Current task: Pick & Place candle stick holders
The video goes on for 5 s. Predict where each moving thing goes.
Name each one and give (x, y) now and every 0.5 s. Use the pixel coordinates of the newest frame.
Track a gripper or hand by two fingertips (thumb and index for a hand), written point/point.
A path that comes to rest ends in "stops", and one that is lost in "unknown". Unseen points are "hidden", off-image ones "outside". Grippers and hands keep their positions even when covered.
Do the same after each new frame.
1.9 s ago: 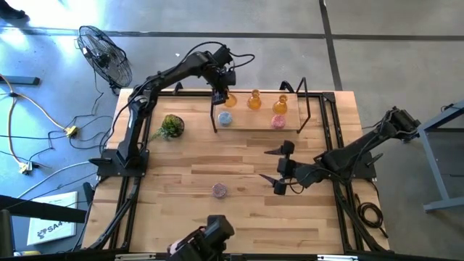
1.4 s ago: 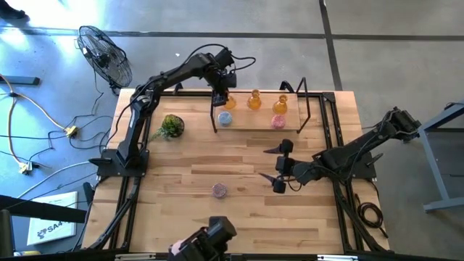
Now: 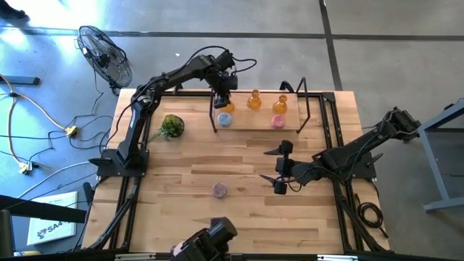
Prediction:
human hand: (202, 246)/(202, 233) (203, 246)/(202, 233) (205, 241)/(202, 229) (208, 236)/(201, 224) (212, 236)/(206, 226) (216, 239)/(213, 231) (217, 239)/(213, 231) (226, 252)/(220, 244) outside outside outside
robot's left gripper: (230, 97)/(230, 103) (229, 95)/(229, 101) (231, 96)/(231, 103) (231, 95)/(231, 101) (233, 94)/(233, 101) (231, 91)/(232, 98) (234, 90)/(235, 102) (237, 80)/(239, 95) (243, 101)/(242, 118) (228, 143)/(227, 160) (220, 162)/(223, 181)
robot's right gripper: (260, 175)/(263, 154) (260, 175)/(264, 154) (260, 175)/(264, 154) (261, 176)/(264, 156) (261, 177)/(264, 156) (261, 177)/(264, 157) (261, 177)/(264, 157) (261, 177)/(264, 156) (262, 177)/(265, 156) (263, 178)/(266, 158) (270, 192)/(271, 170)

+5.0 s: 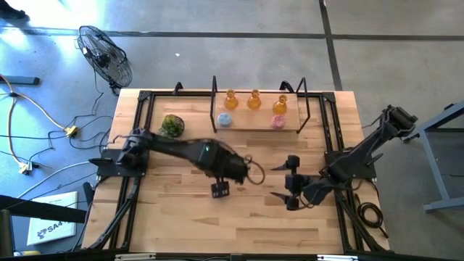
robot's left gripper: (220, 162)/(223, 181) (210, 176)/(216, 193) (220, 179)/(224, 195) (226, 179)/(232, 194) (217, 180)/(226, 194) (215, 186)/(224, 199) (221, 185)/(228, 200) (223, 188)/(228, 200) (227, 187)/(232, 201) (239, 159)/(244, 174) (246, 126)/(251, 139)
robot's right gripper: (270, 192)/(271, 170) (277, 205)/(276, 183) (283, 215)/(280, 192) (283, 214)/(280, 191) (283, 214)/(280, 191) (283, 215)/(280, 192) (283, 215)/(280, 192) (283, 215)/(280, 192) (283, 215)/(280, 192) (295, 221)/(294, 196) (298, 219)/(298, 195)

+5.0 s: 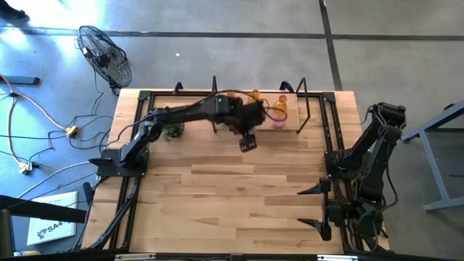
robot's left gripper: (246, 126)/(251, 139) (249, 115)/(254, 127) (250, 115)/(255, 125) (250, 114)/(255, 125) (249, 115)/(254, 125) (248, 113)/(253, 123) (248, 113)/(255, 125) (248, 113)/(255, 124) (249, 116)/(254, 128) (236, 119)/(237, 124) (224, 146)/(224, 146)
robot's right gripper: (298, 219)/(298, 195) (297, 217)/(298, 193) (295, 214)/(296, 190) (295, 212)/(296, 189) (295, 212)/(296, 189) (295, 211)/(296, 187) (295, 211)/(296, 188) (295, 210)/(296, 187) (294, 209)/(295, 186) (282, 213)/(280, 190) (272, 215)/(266, 190)

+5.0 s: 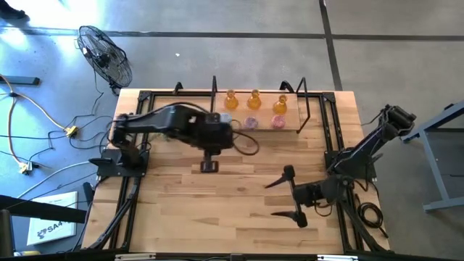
robot's left gripper: (224, 146)/(224, 146) (207, 147)/(207, 147) (174, 139)/(174, 139) (170, 143)/(170, 143) (178, 156)/(178, 156) (182, 169)/(182, 169) (181, 172)/(181, 172) (181, 170)/(181, 170) (183, 165)/(183, 165) (187, 156)/(187, 156) (188, 152)/(188, 152)
robot's right gripper: (272, 215)/(266, 190) (268, 198)/(267, 175) (290, 175)/(290, 173) (322, 145)/(322, 145) (318, 164)/(318, 164) (310, 182)/(310, 182) (308, 188)/(308, 188) (300, 178)/(300, 178) (295, 167)/(295, 167) (292, 162)/(292, 162) (291, 157)/(291, 157)

